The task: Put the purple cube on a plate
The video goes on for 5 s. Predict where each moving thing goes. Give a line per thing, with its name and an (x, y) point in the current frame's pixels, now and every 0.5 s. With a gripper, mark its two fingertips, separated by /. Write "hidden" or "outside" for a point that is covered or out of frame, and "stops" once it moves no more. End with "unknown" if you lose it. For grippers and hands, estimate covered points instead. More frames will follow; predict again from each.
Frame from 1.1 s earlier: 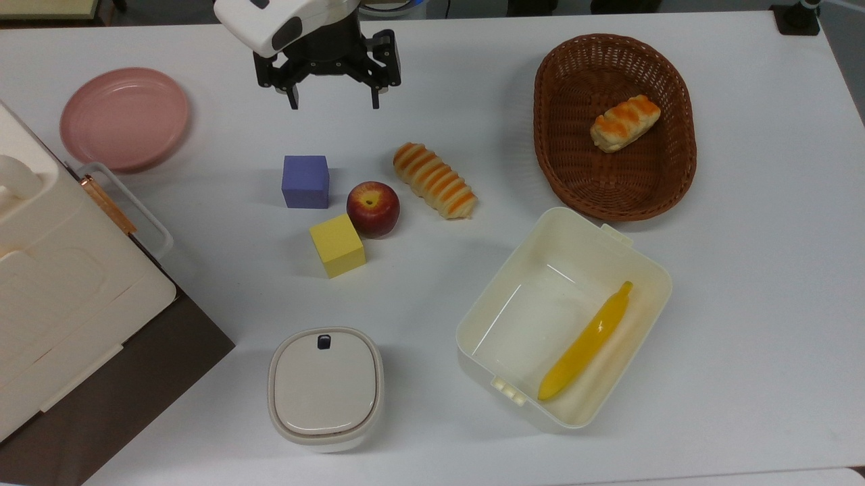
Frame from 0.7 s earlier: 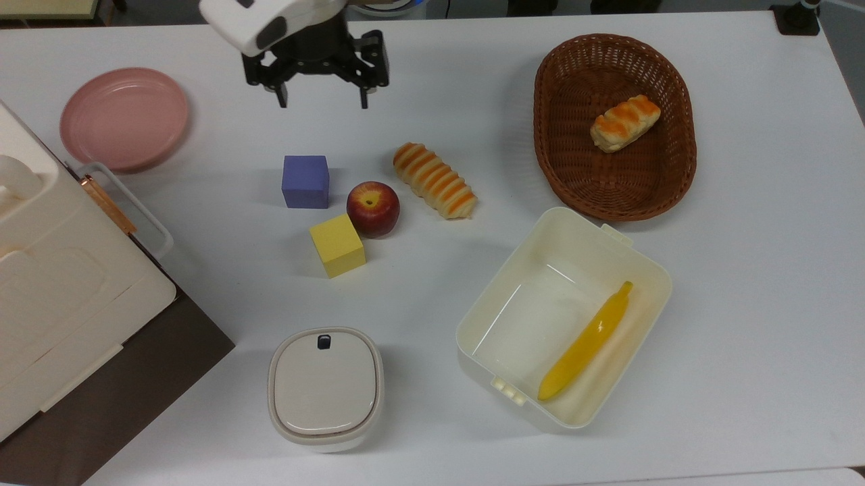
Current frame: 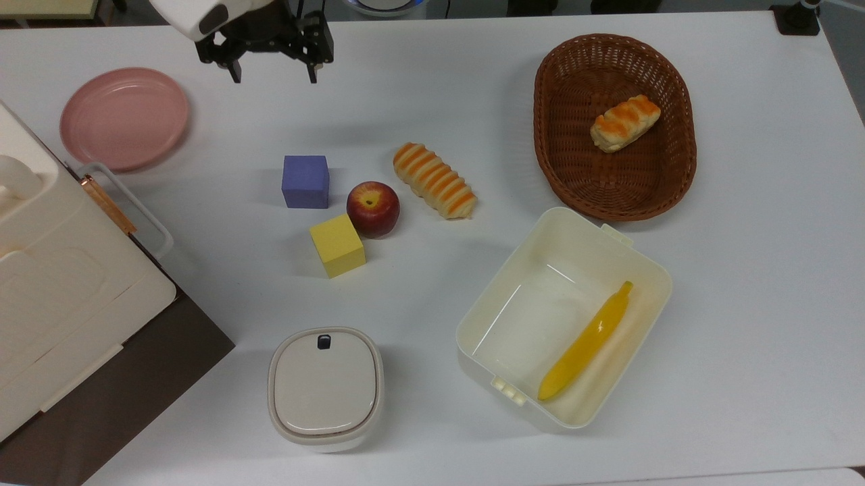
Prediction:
purple cube: (305, 182) (305, 182) (305, 182) (309, 183) (300, 184) (237, 158) (153, 115) (112, 107) (97, 119) stops
black two-finger gripper: (238, 82)/(314, 82) (254, 118)/(321, 118) (269, 154)/(331, 152) (286, 179)/(342, 176) (277, 188)/(325, 191) (213, 159)/(259, 165) (127, 115)/(175, 122) (83, 103)/(138, 108) (102, 122)/(171, 128) (226, 141)/(300, 151) (296, 104)/(373, 111)

